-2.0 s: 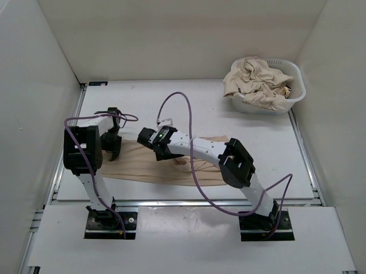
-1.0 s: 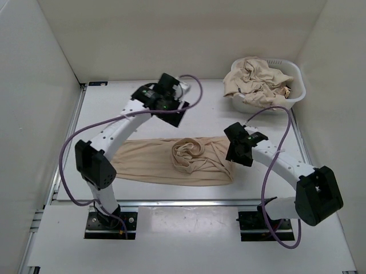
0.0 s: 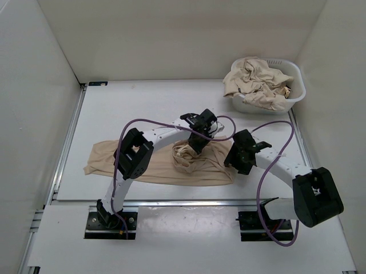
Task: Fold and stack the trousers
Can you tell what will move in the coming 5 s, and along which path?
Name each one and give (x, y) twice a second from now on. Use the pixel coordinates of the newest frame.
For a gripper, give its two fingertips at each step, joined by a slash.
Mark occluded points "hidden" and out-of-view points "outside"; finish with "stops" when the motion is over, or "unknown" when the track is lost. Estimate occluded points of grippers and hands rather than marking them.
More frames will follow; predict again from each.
beige trousers: (164, 162) (164, 162) (164, 162) (165, 163) (165, 163) (165, 163) (164, 161) (163, 160) (162, 160) (175, 160) (199, 163)
robot's left gripper: (199, 153)/(200, 154) (199, 157)/(203, 160) (193, 156)/(193, 156) (165, 187)/(165, 187) (159, 182)/(169, 189) (162, 157)/(175, 163) (168, 155)/(168, 155) (163, 150)/(163, 150) (156, 151)/(161, 152) (141, 142)/(156, 144) (131, 140)/(147, 140)
robot's right gripper: (226, 165)/(238, 171) (226, 166)/(236, 172) (230, 167)/(236, 170) (228, 168)/(236, 173) (228, 173)/(238, 178) (226, 175)/(236, 181) (228, 178)/(229, 178) (224, 171)/(237, 177) (224, 162)/(225, 162) (243, 161)/(243, 161) (262, 163)/(262, 163)

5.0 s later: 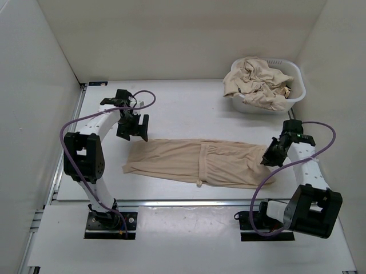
beige trousers: (200, 163) (200, 163) (200, 163) (200, 160) (183, 161) (174, 161) (171, 161) (169, 162) (169, 162) (171, 164) (178, 166)
robot's left gripper: (131, 140)/(147, 140) (130, 147)/(146, 147) (127, 150)/(143, 150) (129, 152)/(144, 151) (145, 155)/(145, 155) (147, 156)/(147, 156) (138, 151)/(144, 149) (124, 136)/(137, 135) (133, 167)/(147, 168) (126, 177)/(139, 180) (129, 169)/(144, 171)
robot's right gripper: (262, 163)/(262, 163) (264, 170)/(275, 177) (265, 174)/(265, 174) (259, 142)/(259, 142) (183, 146)/(183, 146) (167, 137)/(167, 137) (146, 150)/(153, 150) (169, 167)/(181, 166) (190, 165)/(202, 168) (189, 175)/(192, 176) (205, 173)/(211, 172)

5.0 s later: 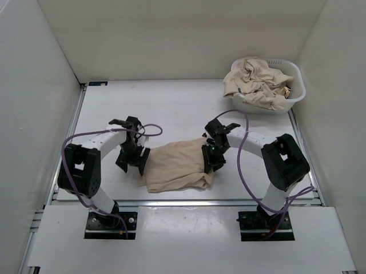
robot's left gripper: (128, 172)/(142, 174) (148, 147)/(160, 147) (152, 154)/(152, 154) (148, 141)/(148, 141) (138, 134)/(152, 136) (130, 160)/(146, 163) (140, 177)/(145, 179) (139, 178)/(145, 180) (135, 144)/(148, 147) (66, 139)/(86, 133) (59, 143)/(80, 135)
robot's right gripper: (205, 173)/(209, 173) (214, 177)/(222, 177) (207, 173)/(215, 174) (208, 176)/(208, 176) (205, 174)/(213, 174) (200, 136)/(211, 138) (205, 144)/(205, 144) (204, 135)/(207, 136) (210, 129)/(227, 132) (247, 145)/(267, 151) (258, 140)/(279, 148)

